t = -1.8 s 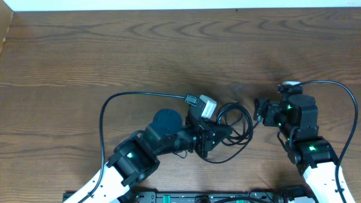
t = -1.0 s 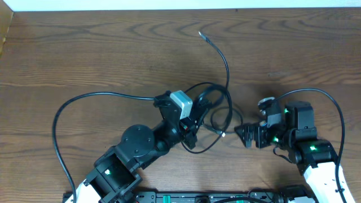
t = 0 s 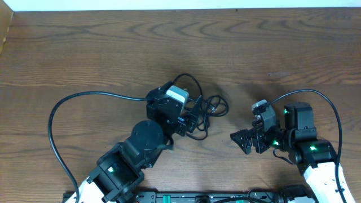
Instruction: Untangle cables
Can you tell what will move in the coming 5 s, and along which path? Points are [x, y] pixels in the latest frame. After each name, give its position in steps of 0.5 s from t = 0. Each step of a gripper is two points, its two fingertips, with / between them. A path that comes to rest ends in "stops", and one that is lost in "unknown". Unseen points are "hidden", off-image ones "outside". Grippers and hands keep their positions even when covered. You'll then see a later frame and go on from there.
black cable with white plug: [200, 108] [197, 108] [195, 108] [195, 108] [195, 108] [195, 108] [195, 108] [194, 110] [199, 112] [214, 102] [234, 83]
thin black USB cable: [195, 112] [191, 110] [189, 110] [189, 110] [189, 110] [189, 110] [189, 110] [188, 111] [192, 112] [210, 109] [235, 103]
coiled black USB cable: [195, 117] [191, 117] [190, 117] [190, 117] [190, 117] [190, 117] [190, 117] [189, 118] [192, 118] [202, 120] [213, 122]
robot's left gripper: [174, 82]/[202, 98] [146, 102]/[176, 108] [138, 110]/[168, 111] [137, 110]/[164, 112] [140, 111]/[166, 113] stops
robot's right gripper: [232, 135]/[251, 125] [232, 127]/[252, 121] [228, 109]/[244, 103] [206, 110]/[220, 112] [207, 108]/[218, 114] [207, 100]/[215, 108] [208, 98]/[217, 106] [210, 109]/[210, 109] [214, 110]/[214, 110] [226, 90]/[226, 90] [239, 58]/[239, 58]

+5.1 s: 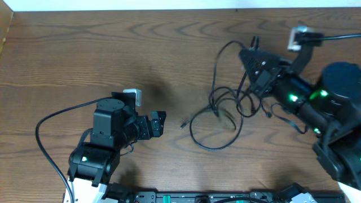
black cable with white plug: [238, 79] [247, 77] [257, 74] [259, 75] [301, 67] [343, 76] [349, 76] [352, 104] [349, 122] [346, 129] [347, 129]
thin black USB cable: [240, 101] [252, 106] [265, 110] [259, 108] [269, 109] [270, 117] [259, 117] stops
robot's right gripper: [244, 52]/[244, 52] [295, 11]/[295, 11] [272, 30]/[272, 30] [315, 16]/[315, 16] outside outside outside outside outside outside outside

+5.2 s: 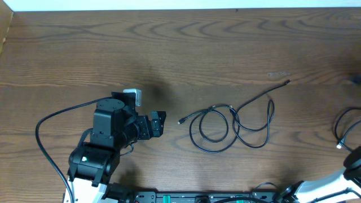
thin black USB cable: [257, 117] [257, 117] [257, 117] [258, 114] [272, 91] [308, 59] [340, 63] [346, 83] [342, 90] [343, 88] [343, 86]
robot's right gripper: [351, 78]/outside [287, 77]/[308, 91] [257, 104]/[274, 111] [262, 109]/[262, 109] [279, 66]/[279, 66] [353, 19]/[353, 19] outside outside [337, 71]/outside [323, 96]/[346, 116] [286, 90]/[312, 105]

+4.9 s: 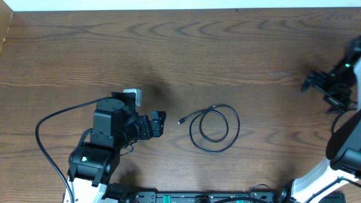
coiled black USB cable: [213, 127] [213, 127] [213, 127] [213, 127] [213, 127] [212, 129] [217, 109] [253, 69] [305, 59] [303, 77] [306, 87]
robot's right gripper: [297, 92]/[322, 109] [244, 93]/[269, 97] [222, 103]/[241, 91] [222, 115]/[232, 100] [222, 116]/[227, 104] [224, 110]/[224, 110] [228, 90]/[228, 90] [277, 31]/[277, 31] [326, 35]/[326, 35] [307, 55]/[314, 55] [291, 64]/[321, 66]

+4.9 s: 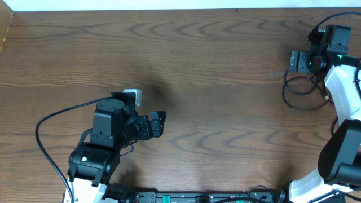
robot's left gripper: [140, 111]/[167, 114] [140, 111]/[167, 114] [140, 111]/[167, 114] [140, 111]/[167, 114] [140, 111]/[167, 114] [137, 111]/[164, 113] [141, 111]/[166, 123] [143, 103]/[169, 119] [132, 100]/[162, 114] [118, 102]/[148, 110] [107, 111]/[137, 115]
robot's right gripper: [292, 61]/[322, 63] [285, 74]/[313, 76] [271, 94]/[297, 97] stops

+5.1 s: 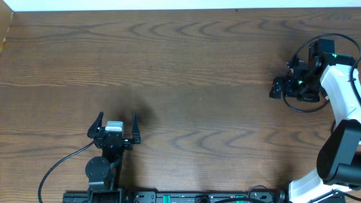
robot's right gripper: [271, 95]/[296, 98] [271, 95]/[296, 98] [271, 95]/[296, 98] [271, 95]/[296, 98] [271, 94]/[296, 97] [269, 95]/[295, 97] [249, 76]/[275, 73] [247, 88]/[273, 83] [249, 99]/[276, 92] [250, 105]/[278, 98] [252, 112]/[280, 105]

